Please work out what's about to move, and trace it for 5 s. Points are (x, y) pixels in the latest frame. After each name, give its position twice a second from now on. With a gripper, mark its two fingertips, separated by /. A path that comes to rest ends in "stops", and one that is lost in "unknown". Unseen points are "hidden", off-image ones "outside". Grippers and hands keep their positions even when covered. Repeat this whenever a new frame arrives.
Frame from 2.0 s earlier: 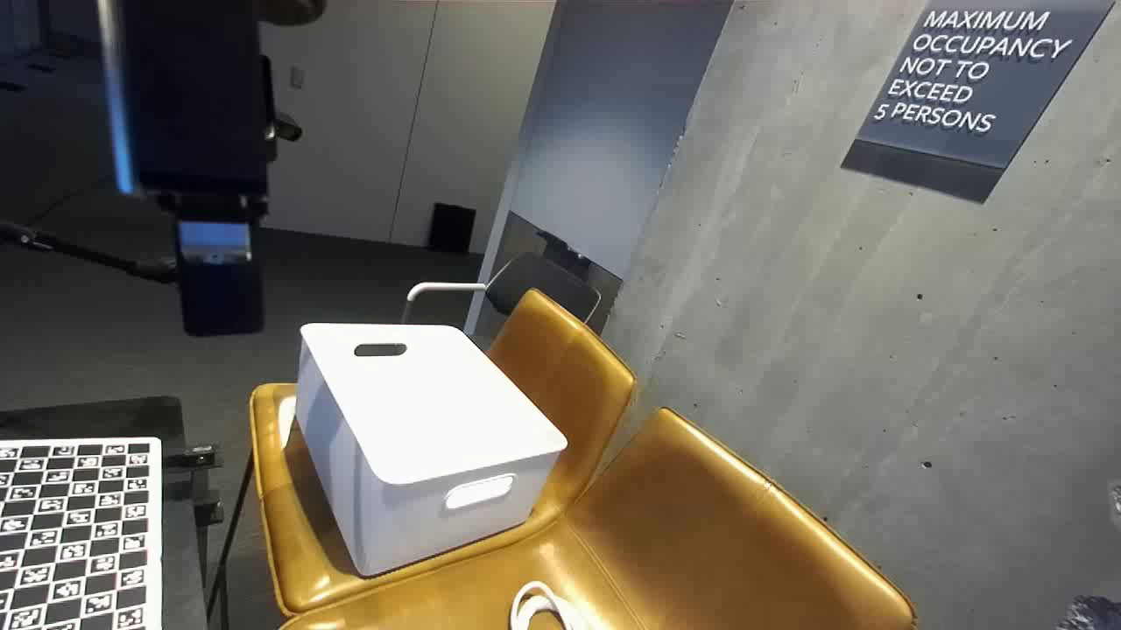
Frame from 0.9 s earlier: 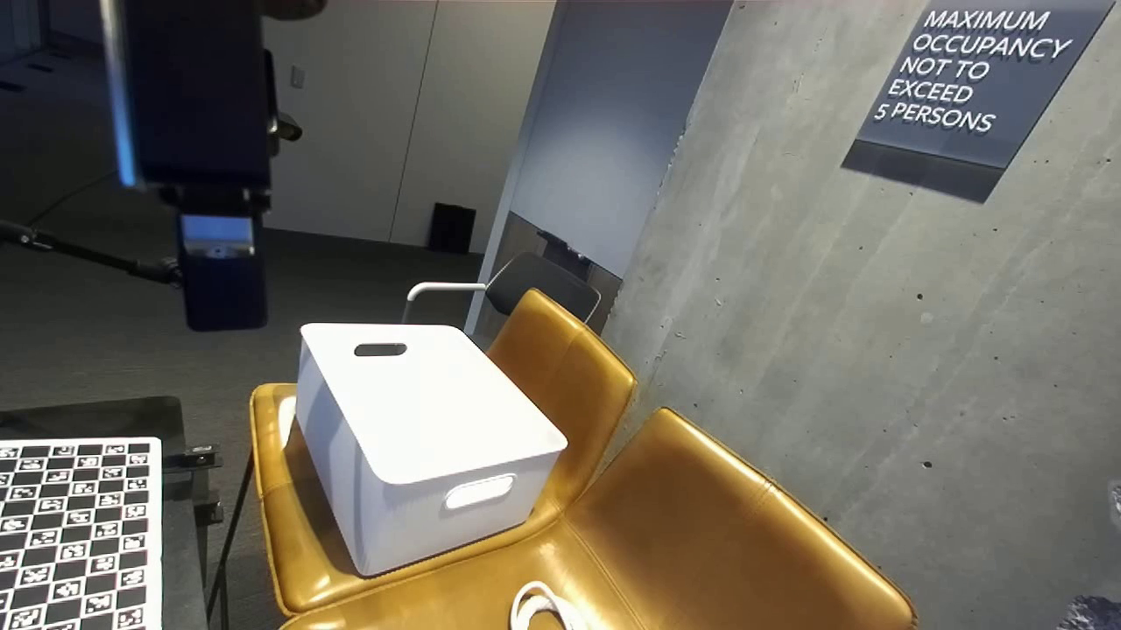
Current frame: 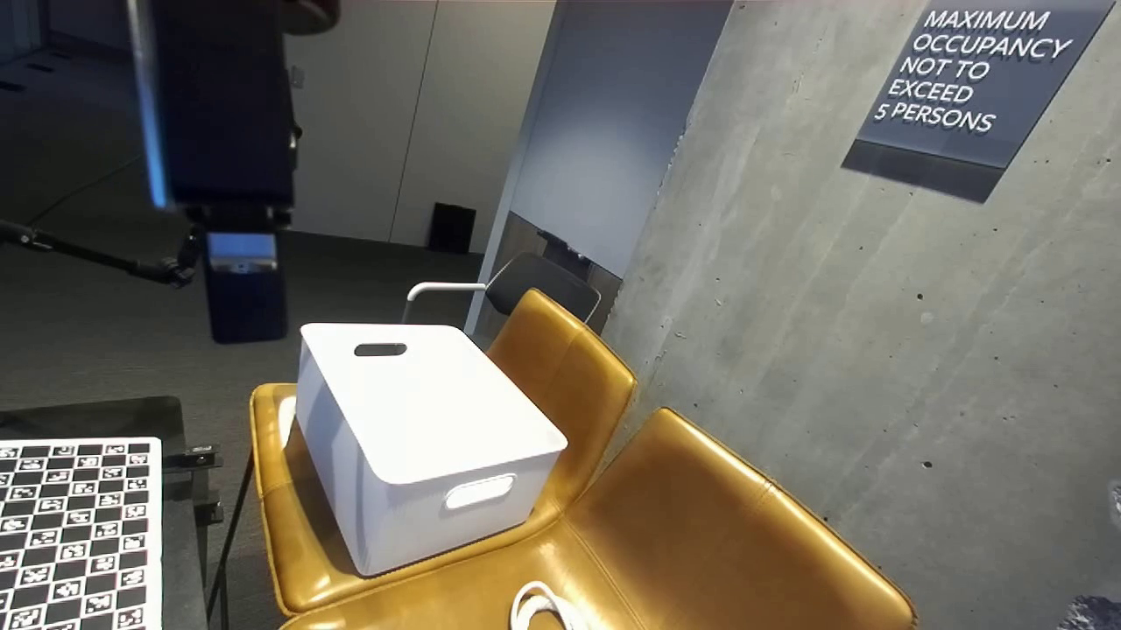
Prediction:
gripper: (252, 341)/(254, 291) (479, 557)/(418, 448) outside/(514, 613) outside outside outside outside outside outside outside (682, 416)/(675, 413)

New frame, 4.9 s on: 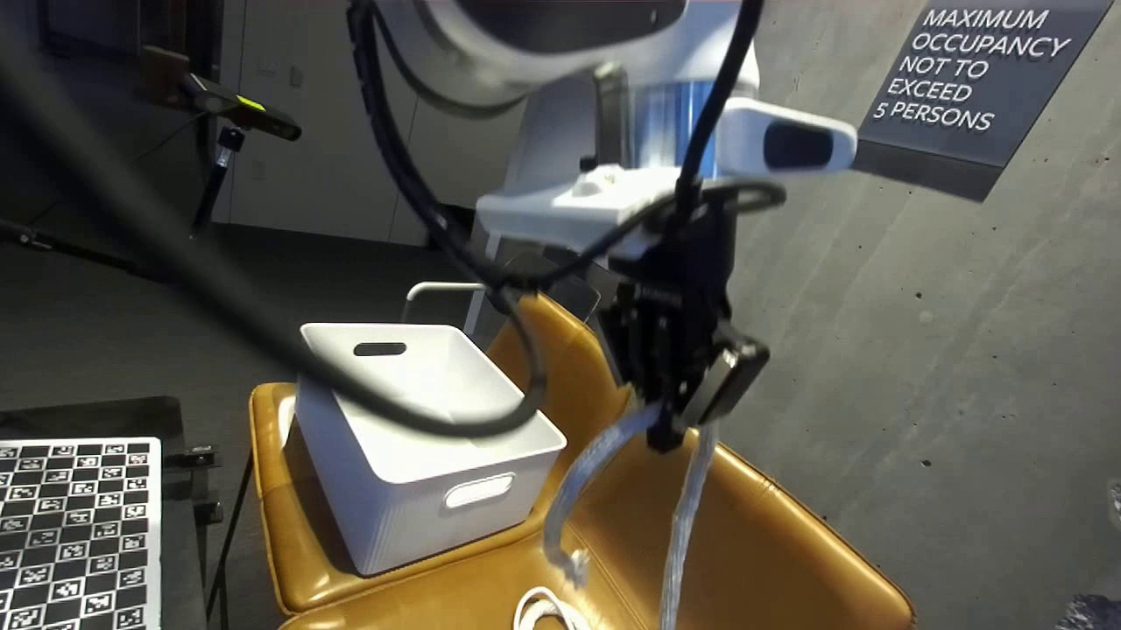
thick white rope with frayed ends: (636, 515) (630, 269) (484, 214) (385, 239) (388, 272) (391, 384) (391, 448) stops
gripper: (672, 459)/(665, 455) (663, 177)/(657, 177) (501, 125)/(497, 125) (398, 165)/(395, 165) (401, 201)/(399, 201) (450, 226)/(445, 224) (468, 268)/(446, 257) (543, 398)/(499, 367) (613, 592)/(557, 526) outside/(570, 590) outside/(577, 621)

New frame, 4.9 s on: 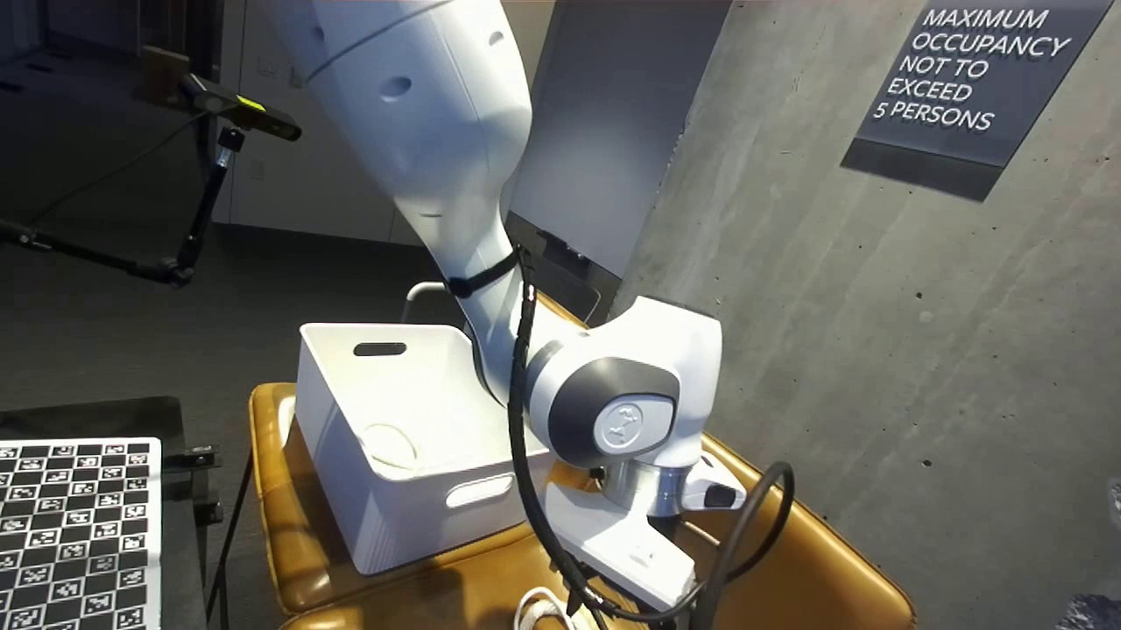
thick white twisted rope with taped ends: hidden hidden hidden hidden hidden hidden hidden hidden (570, 537) (559, 382) (496, 215)
thin white knotted cord: (548, 614) (548, 614) (548, 614) (548, 614) (548, 614) (556, 620) (564, 621) (533, 617) (510, 612) stops
gripper: outside/(579, 614) outside/(570, 620) outside outside outside outside outside (625, 613)/(616, 609) (644, 468)/(634, 465) (661, 261)/(650, 262) (580, 48)/(570, 51)

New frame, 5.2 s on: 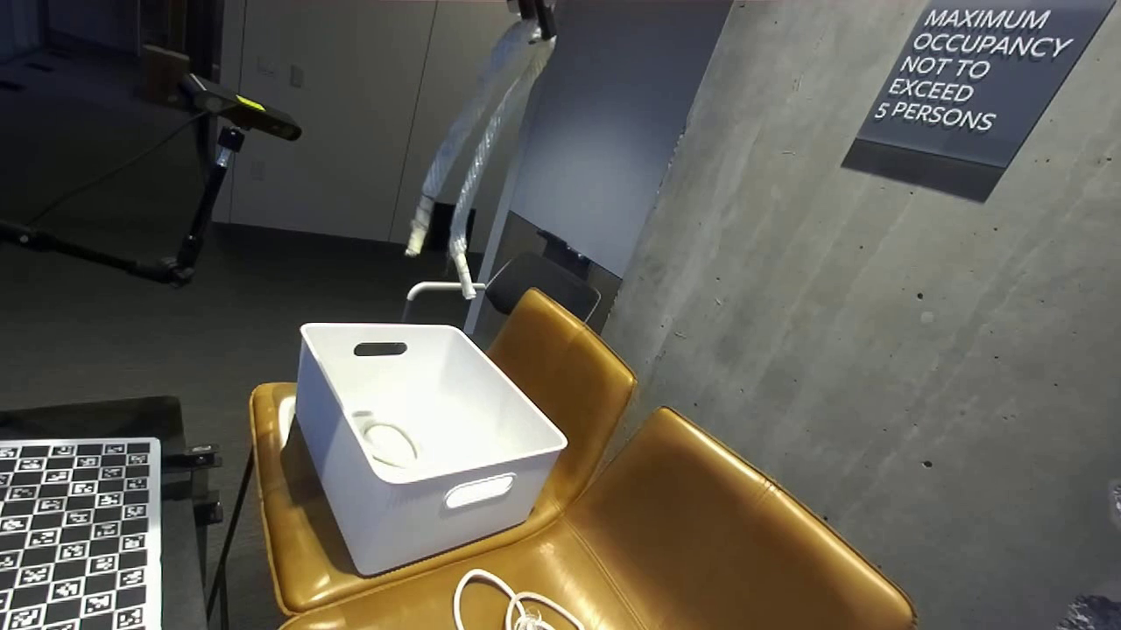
thick white twisted rope with taped ends: (471, 149) (470, 264) (445, 359) (448, 412) (450, 459) hidden hidden hidden hidden hidden hidden
gripper: (550, 37)/(540, 40) (530, 159)/(521, 159) (517, 220)/(500, 220) (528, 270)/(474, 263) (541, 450)/(459, 411) outside/(451, 562) outside outside outside outside outside

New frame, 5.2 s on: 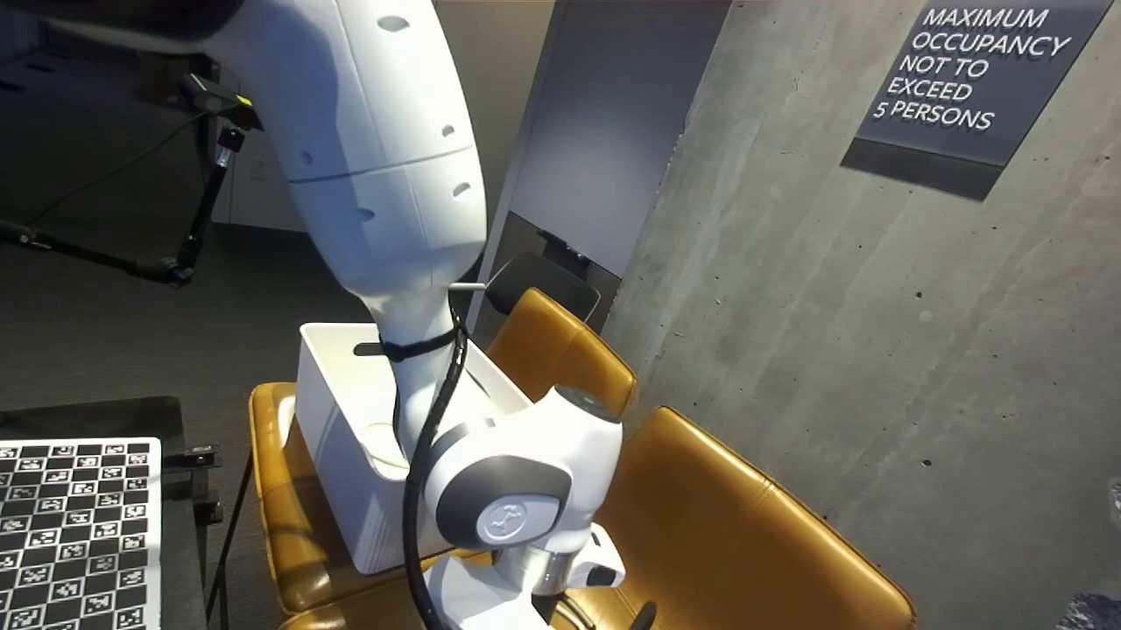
thin white knotted cord: hidden (552, 598) (607, 521) (642, 406) (621, 305) (538, 256) (498, 244) (484, 258) (470, 273) (472, 295) (452, 298)
gripper: outside (570, 591)/(570, 591) (700, 398)/(700, 398) (772, 151)/(772, 151) (729, 37)/(729, 37) outside outside outside (515, 30)/(515, 30) (537, 86)/(537, 86) (475, 72)/(475, 72)

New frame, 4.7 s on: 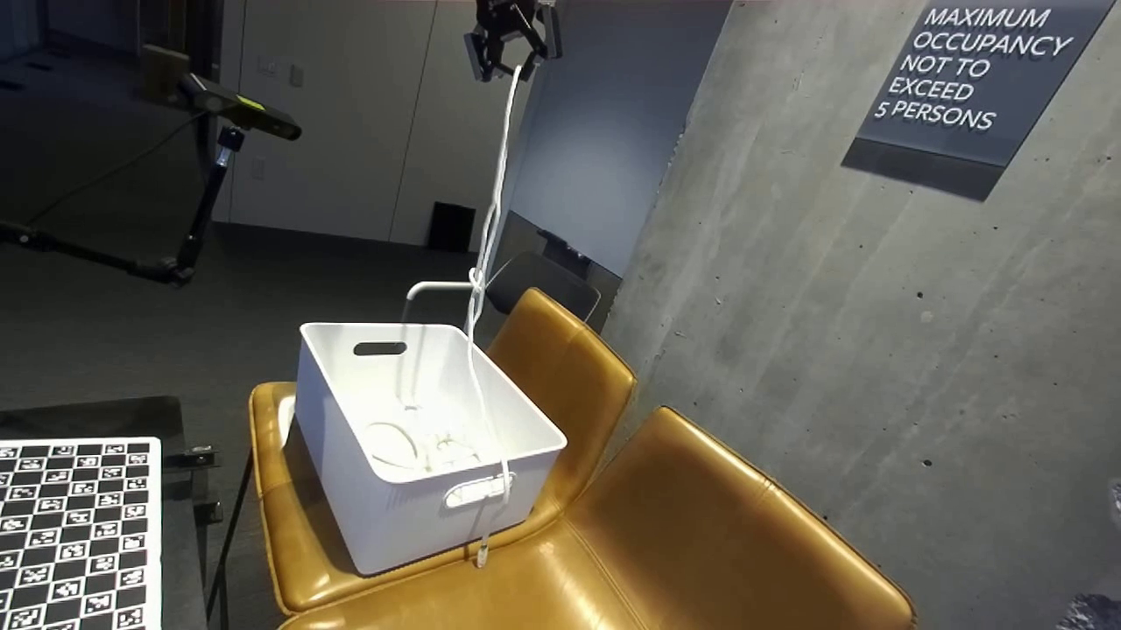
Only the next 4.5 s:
thin white knotted cord: (476, 306) (430, 291) (409, 295) (403, 303) (377, 301) (352, 300) (359, 298) (389, 297) (406, 317) (415, 345)
gripper: (528, 93)/(528, 93) (420, 58)/(420, 58) (395, 88)/(395, 88) (397, 100)/(397, 100) (346, 99)/(346, 99) (329, 108)/(329, 108) (392, 116)/(392, 116) (454, 115)/(454, 115) (472, 133)/(472, 133) (478, 186)/(478, 186)

